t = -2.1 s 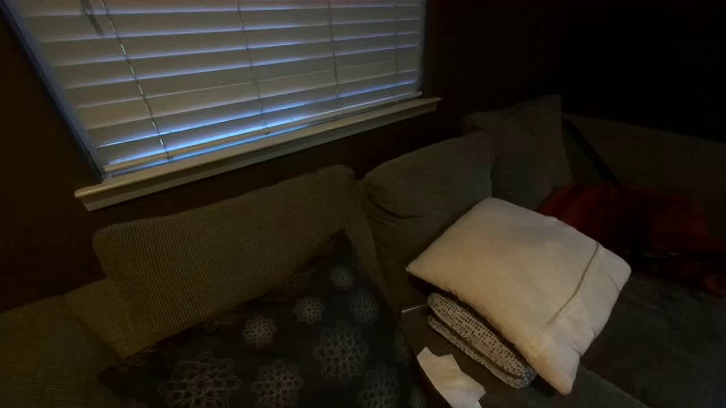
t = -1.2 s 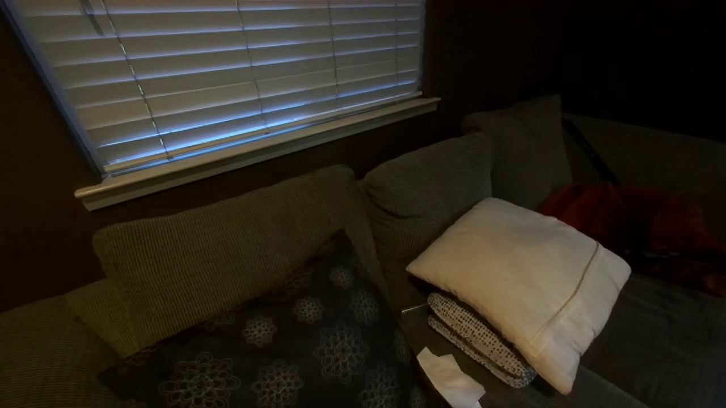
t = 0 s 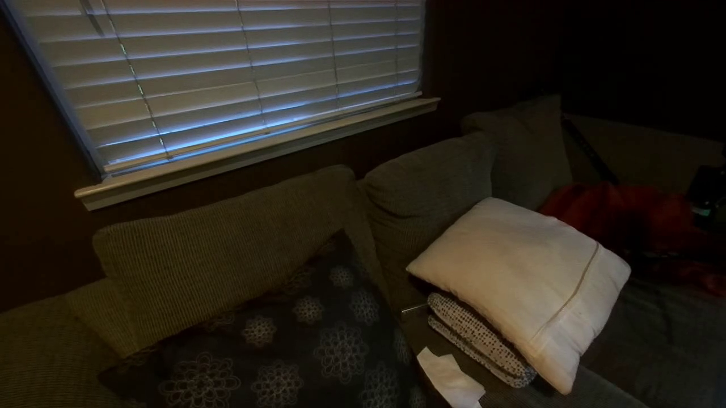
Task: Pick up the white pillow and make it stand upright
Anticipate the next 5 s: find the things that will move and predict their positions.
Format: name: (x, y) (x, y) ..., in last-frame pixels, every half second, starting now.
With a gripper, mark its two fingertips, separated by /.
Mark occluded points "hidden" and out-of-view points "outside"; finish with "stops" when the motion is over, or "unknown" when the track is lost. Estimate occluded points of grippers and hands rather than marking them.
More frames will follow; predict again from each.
black robot gripper: (665, 239)/(672, 227) (642, 265)/(644, 241) (630, 276)/(630, 248) (628, 273)/(625, 246) (628, 278)/(621, 250) (626, 284)/(619, 257) (618, 281)/(616, 263) (598, 279)/(607, 288) (598, 283)/(608, 295) (600, 284)/(610, 296) (607, 280)/(616, 294)

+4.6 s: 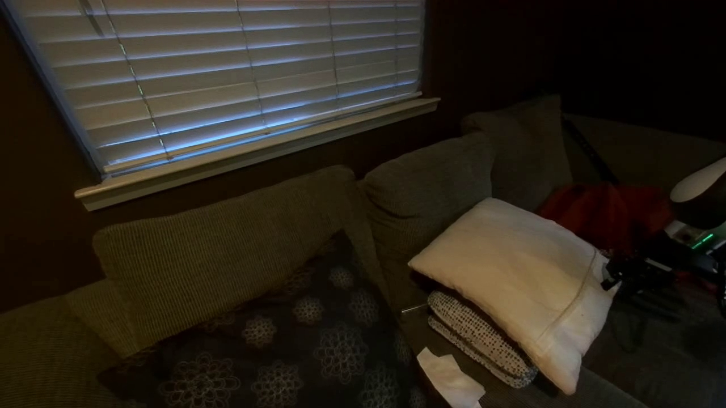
white pillow with seashell print: (521, 284) (522, 284) (520, 283) (518, 282) (517, 279) (517, 275) (518, 266) (516, 245) (513, 233) (510, 222) (509, 207)
black robot gripper: (602, 286)/(611, 296) (608, 278)/(617, 294) (601, 275)/(610, 287) (593, 272)/(602, 280) (593, 259)/(602, 266) (594, 242)/(604, 248) (591, 212)/(600, 217) (578, 176)/(589, 181) (569, 158)/(581, 164) (566, 142)/(578, 148) (563, 124)/(574, 130)

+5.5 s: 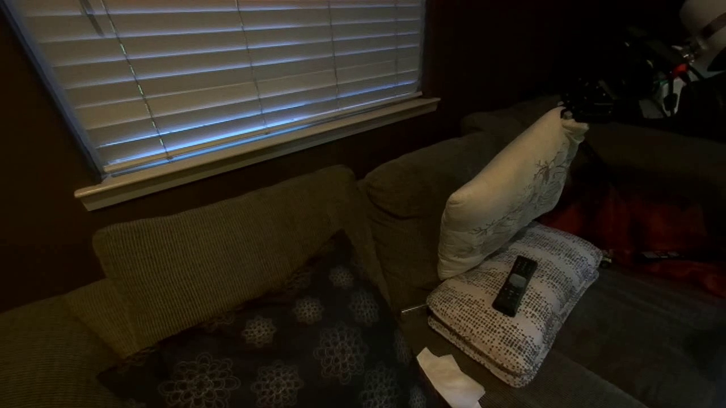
white pillow with seashell print: (509, 194) (510, 184) (510, 175) (509, 167) (504, 173) (506, 180) (508, 189) (501, 193) (493, 195) (482, 196) (476, 196)
black robot gripper: (561, 112)/(569, 118) (568, 98)/(575, 104) (571, 88)/(576, 95) (571, 82)/(575, 89) (562, 85)/(567, 92) (561, 92)/(565, 98) (557, 105)/(562, 111) (541, 115)/(547, 120) (526, 120)/(532, 124) (508, 120)/(516, 125) (492, 110)/(503, 123)

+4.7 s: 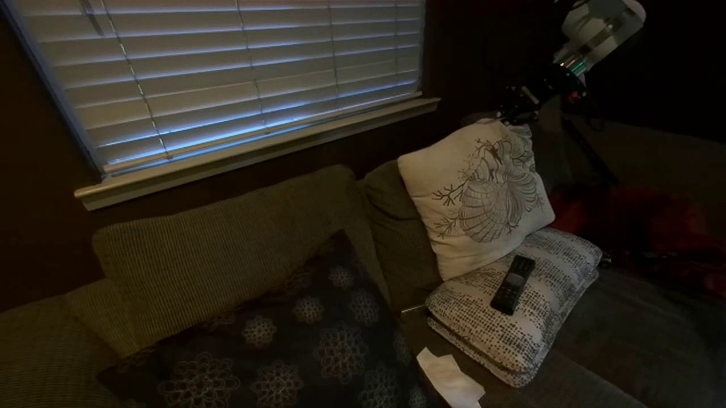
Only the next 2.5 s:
black robot gripper: (499, 119)/(507, 124) (485, 103)/(500, 122) (494, 86)/(507, 120) (512, 86)/(526, 123) (535, 113)/(559, 139) (557, 141)/(591, 155)

